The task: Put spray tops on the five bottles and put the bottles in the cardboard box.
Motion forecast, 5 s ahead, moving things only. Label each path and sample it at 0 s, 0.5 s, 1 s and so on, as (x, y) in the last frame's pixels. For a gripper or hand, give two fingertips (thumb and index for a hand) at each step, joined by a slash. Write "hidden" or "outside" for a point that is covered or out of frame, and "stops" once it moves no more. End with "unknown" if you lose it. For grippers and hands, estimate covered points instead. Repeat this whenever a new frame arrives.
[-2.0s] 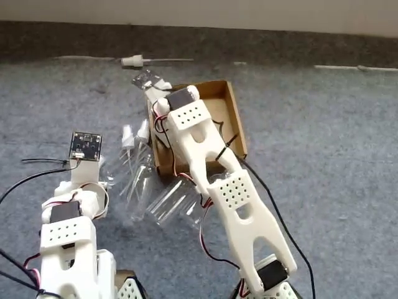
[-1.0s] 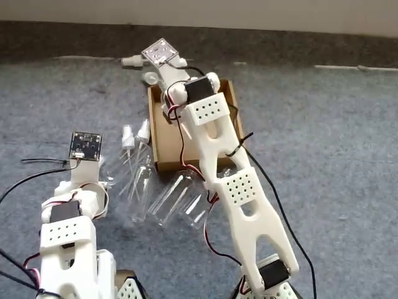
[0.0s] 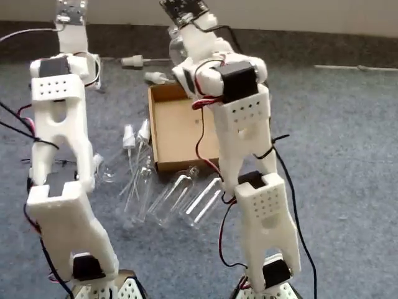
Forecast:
clear plastic bottle: (187, 65) (236, 66) (279, 66) (296, 75) (297, 111) (291, 140) hidden hidden hidden hidden hidden
left gripper: (81, 65)/(98, 65) (113, 74)/(127, 75) (135, 82)/(147, 83) (118, 80)/(132, 82) (111, 69)/(129, 72) (143, 88)/(165, 90) (117, 92)/(141, 94) (64, 95)/(96, 91) (49, 115)/(88, 112) (81, 178)/(115, 176) (92, 195)/(121, 192)
right gripper: (182, 84)/(203, 74) (226, 78)/(249, 73) (265, 72)/(291, 73) (280, 80)/(307, 81) (279, 117)/(308, 117) (271, 153)/(300, 152) (264, 184)/(291, 183) (258, 195)/(284, 194) (257, 192)/(282, 191) (257, 192)/(282, 191) (256, 199)/(281, 198)

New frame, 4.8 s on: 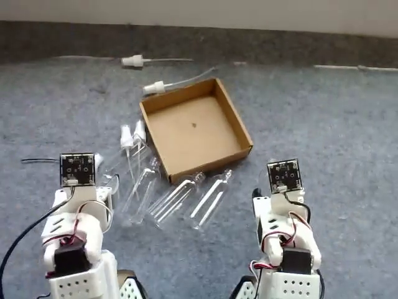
cardboard box: (196, 129) (196, 129) (196, 129) (196, 129) (196, 129) (194, 127) (192, 125) (194, 111) (192, 93) (184, 99) (182, 103)
clear plastic bottle: (141, 192) (146, 197) (146, 197) (146, 197) (146, 197) (145, 197) (144, 197) (144, 197) (144, 197) (144, 197) (148, 186)
clear plastic bottle: (175, 201) (180, 203) (180, 203) (180, 203) (180, 203) (180, 203) (180, 202) (180, 202) (180, 202) (180, 202) (185, 199)
white spray top: (144, 61) (144, 61) (144, 61) (144, 61) (144, 61) (144, 61) (144, 61) hidden (76, 140) (55, 179) (12, 199)
white spray top: (167, 85) (167, 85) (167, 85) (167, 85) (167, 85) hidden hidden (142, 59) hidden (83, 149) (82, 146)
white spray top: (128, 149) (128, 149) (128, 149) (128, 149) (128, 149) (129, 149) (129, 149) (129, 149) (129, 149) hidden (119, 154)
white spray top: (139, 145) (139, 145) (139, 145) (139, 145) (139, 145) (140, 145) (141, 145) (141, 145) (141, 145) hidden (132, 150)
left gripper: (87, 184)/(118, 179) (98, 211)/(127, 211) stops
right gripper: (257, 192)/(282, 191) (254, 211)/(279, 208) stops
hand on the left: outside outside outside outside outside outside (144, 84)/(129, 70) (113, 83)/(102, 86) (79, 132)/(69, 144) (102, 169)/(87, 180) (157, 189)/(134, 190)
hand on the right: outside outside outside outside outside outside (233, 118)/(236, 97) (232, 107)/(237, 89) (230, 95)/(236, 78) (226, 130)/(225, 112) (229, 180)/(217, 169)

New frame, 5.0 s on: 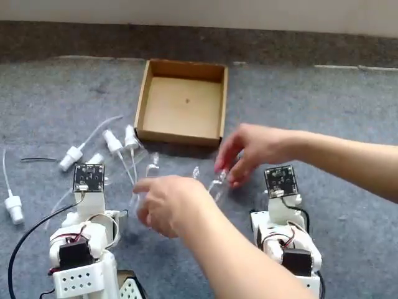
clear plastic bottle: (148, 186) (158, 171) stops
clear plastic bottle: (185, 199) (182, 176) stops
clear plastic bottle: (209, 200) (206, 191) stops
hand on the left: (157, 189)/(134, 190) (283, 187)/(264, 199) outside outside outside outside outside outside outside outside outside
hand on the right: (229, 180)/(217, 169) (325, 145)/(317, 132) outside outside outside outside outside outside outside outside outside

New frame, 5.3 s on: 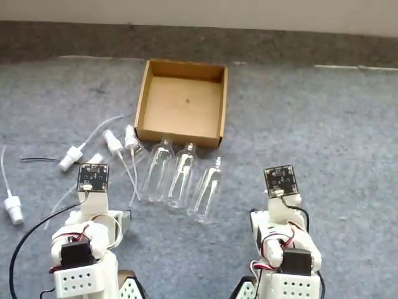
clear plastic bottle: hidden (281, 190) (253, 181) (226, 172) (239, 161) (252, 175) (252, 169) (245, 169) (245, 169) (254, 152) (261, 129)
left gripper: (101, 211)/(130, 212) (103, 211)/(131, 212) (103, 211)/(131, 212) (103, 211)/(131, 212) (103, 211)/(131, 212) (103, 211)/(131, 212) (103, 211)/(131, 212) (103, 211)/(131, 212) (103, 211)/(131, 212) (87, 202)/(114, 214) (25, 190)/(56, 197)
right gripper: (254, 211)/(279, 208) (264, 184)/(290, 184) (238, 175)/(264, 175) (212, 166)/(238, 167) (227, 158)/(252, 158) (240, 177)/(265, 176) (243, 151)/(271, 150) (232, 155)/(260, 152) (232, 161)/(256, 159) (242, 144)/(266, 141) (248, 127)/(272, 125)

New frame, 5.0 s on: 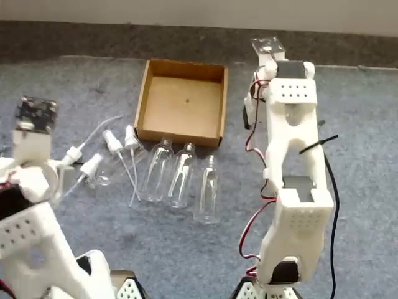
white spray top: (11, 199) (11, 199) (11, 199) (17, 186) (23, 165) (25, 164) (26, 163) (26, 163) (27, 164) (35, 162) (50, 152)
left gripper: (25, 190)/(56, 197) (18, 198)/(49, 203) (10, 207)/(42, 208) (9, 196)/(35, 200) (11, 173)/(31, 187) (13, 170)/(35, 178) (13, 175)/(33, 167) (16, 179)/(29, 161) (16, 179)/(27, 163) (23, 171)/(38, 162) (20, 162)/(38, 159)
right gripper: (248, 127)/(272, 125) (246, 129)/(270, 126) (245, 130)/(269, 128) (248, 121)/(274, 118) (251, 116)/(278, 112) (249, 116)/(275, 112) (244, 118)/(271, 114) (241, 122)/(267, 118) stops

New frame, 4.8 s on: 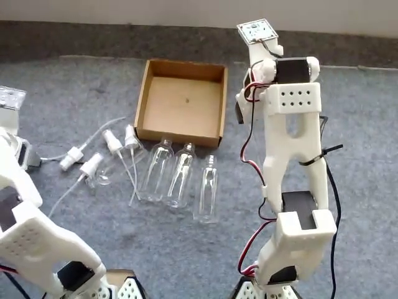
clear plastic bottle: (257, 132) (257, 132) (250, 133) stops
white spray top: (41, 159) (64, 143) (69, 140) (69, 140) (68, 141) (61, 142) (46, 139) (37, 137) (37, 137) (39, 148) (41, 148)
white spray top: (83, 147) (80, 159) stops
black cable tie: (55, 161) (56, 160) (56, 159) (56, 159) (55, 157) (54, 154) stops
left gripper: (25, 163)/(40, 162) (13, 159)/(34, 155) (30, 155)/(57, 140) (43, 159)/(63, 138) (49, 159)/(64, 141) (46, 155)/(58, 141) (31, 150)/(42, 134) (14, 148)/(23, 130) (16, 148)/(22, 133) (19, 149)/(29, 136) (16, 123)/(30, 108)
right gripper: (241, 122)/(267, 118) (241, 122)/(267, 118) (234, 124)/(260, 118) stops

